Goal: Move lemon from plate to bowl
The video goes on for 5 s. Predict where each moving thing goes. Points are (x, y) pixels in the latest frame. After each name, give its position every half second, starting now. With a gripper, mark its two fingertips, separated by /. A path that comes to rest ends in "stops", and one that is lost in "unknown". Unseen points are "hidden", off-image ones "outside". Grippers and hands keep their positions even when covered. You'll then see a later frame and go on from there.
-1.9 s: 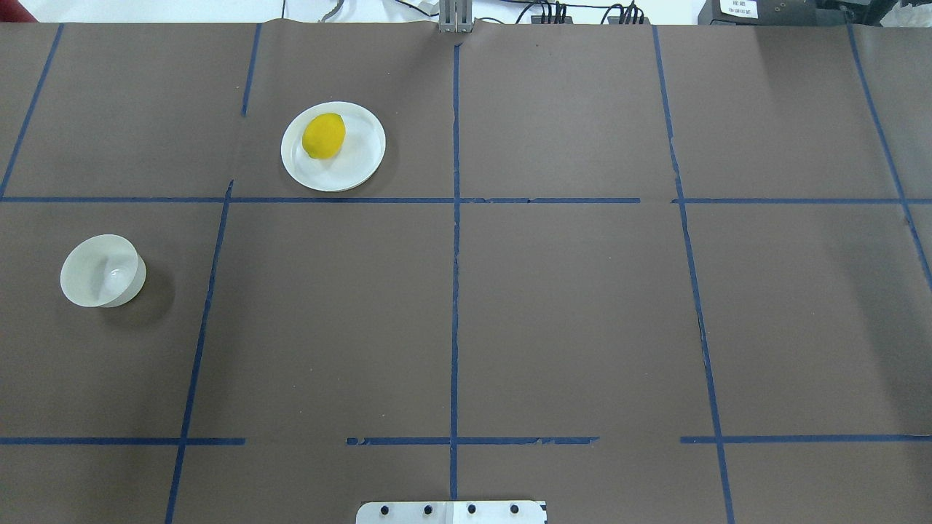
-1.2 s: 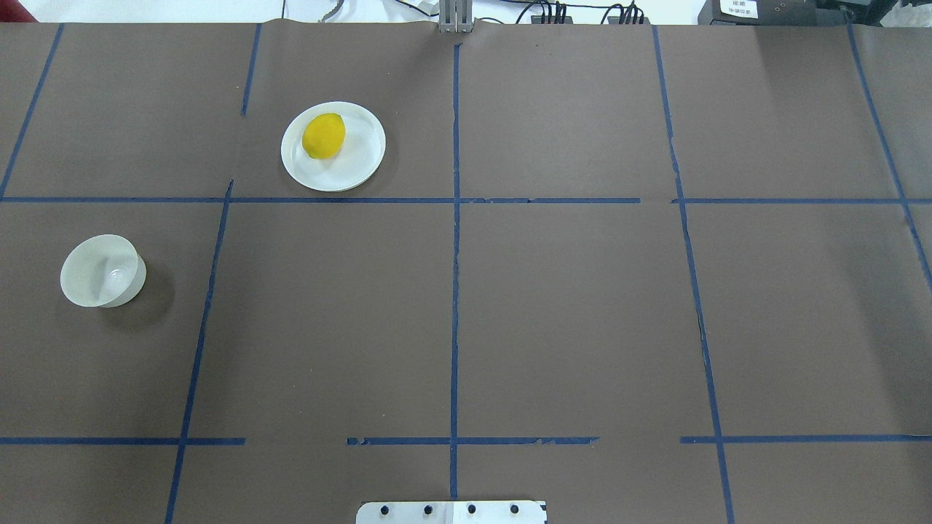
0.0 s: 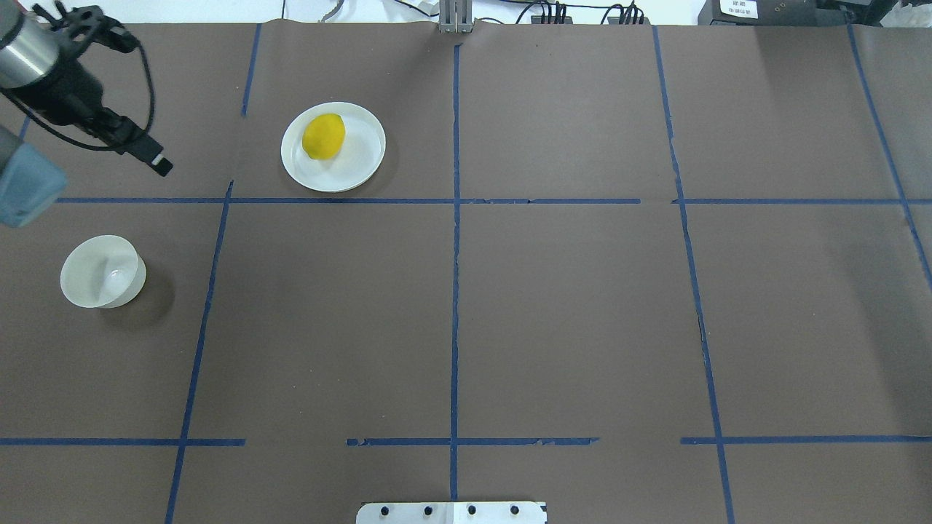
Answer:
yellow lemon: (323, 135) (323, 135) (323, 135) (323, 135) (323, 135) (323, 135) (326, 133) (302, 139) (214, 189) (108, 261) (101, 264)
robot's left gripper: (125, 150)/(164, 171) (249, 108)/(290, 129) (285, 103)/(324, 124) (298, 122)/(336, 143) (303, 129)/(341, 150) (307, 132)/(344, 151) (314, 134)/(342, 147) (293, 137)/(324, 150) (200, 189)/(232, 206) (99, 253)/(131, 273) (82, 262)/(114, 281)

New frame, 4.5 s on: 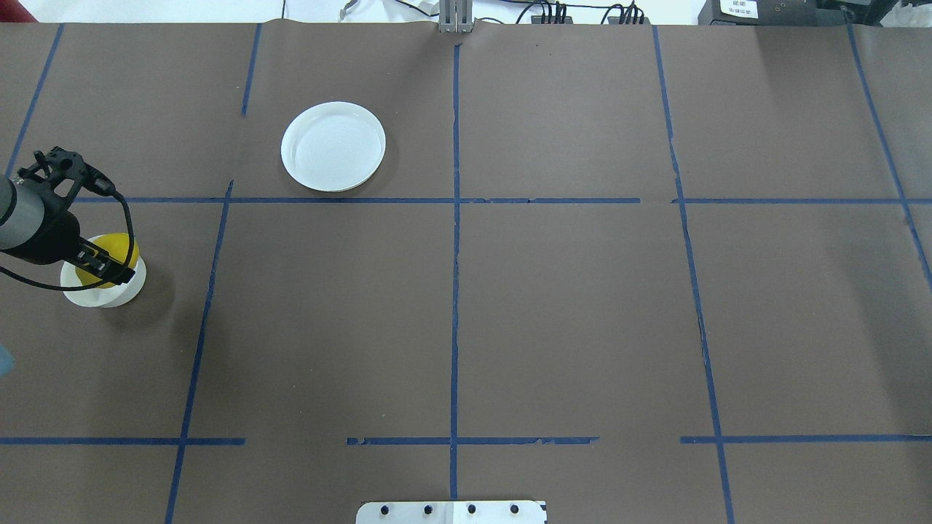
yellow lemon: (108, 261) (101, 264) (94, 268) (90, 271) (92, 273) stops
robot's left gripper: (100, 253)/(132, 272) (82, 261)/(114, 281) (79, 264)/(111, 283) (76, 266)/(108, 286) (70, 260)/(113, 287) (10, 240)/(57, 270) outside outside outside outside outside

